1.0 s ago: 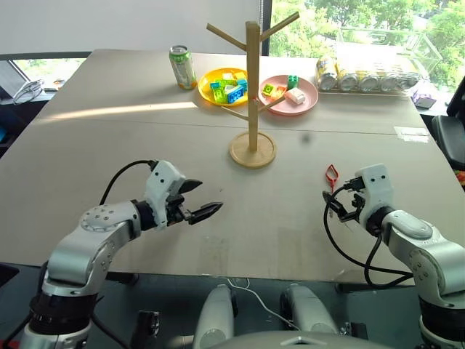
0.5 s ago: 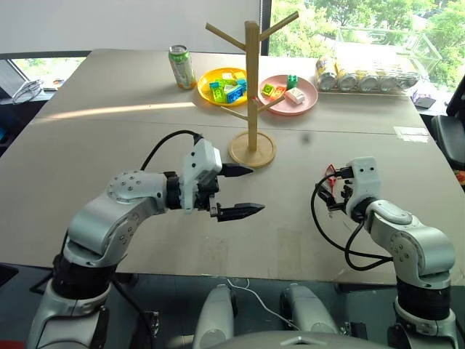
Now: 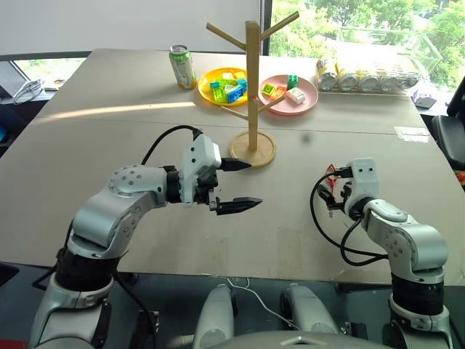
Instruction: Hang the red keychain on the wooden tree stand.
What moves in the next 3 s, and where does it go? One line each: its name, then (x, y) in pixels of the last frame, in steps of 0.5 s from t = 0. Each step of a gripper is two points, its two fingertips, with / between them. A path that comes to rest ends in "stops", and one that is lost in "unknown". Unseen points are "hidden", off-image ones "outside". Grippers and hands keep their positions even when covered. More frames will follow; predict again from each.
red keychain with key: (331, 189) (330, 189) (322, 180) (303, 138) (268, 114) (264, 117) (254, 118)
left gripper: (251, 165)/(263, 200) (252, 164)/(264, 199) (245, 169)/(259, 203) (233, 148)/(258, 177) (214, 128)/(244, 151) (210, 127)/(241, 149) (212, 123)/(244, 147)
right gripper: (318, 185)/(340, 181) (325, 185)/(334, 182) (322, 177)/(327, 174) (304, 139)/(309, 134) (269, 116)/(274, 111) (268, 115)/(271, 111) (266, 124)/(279, 108)

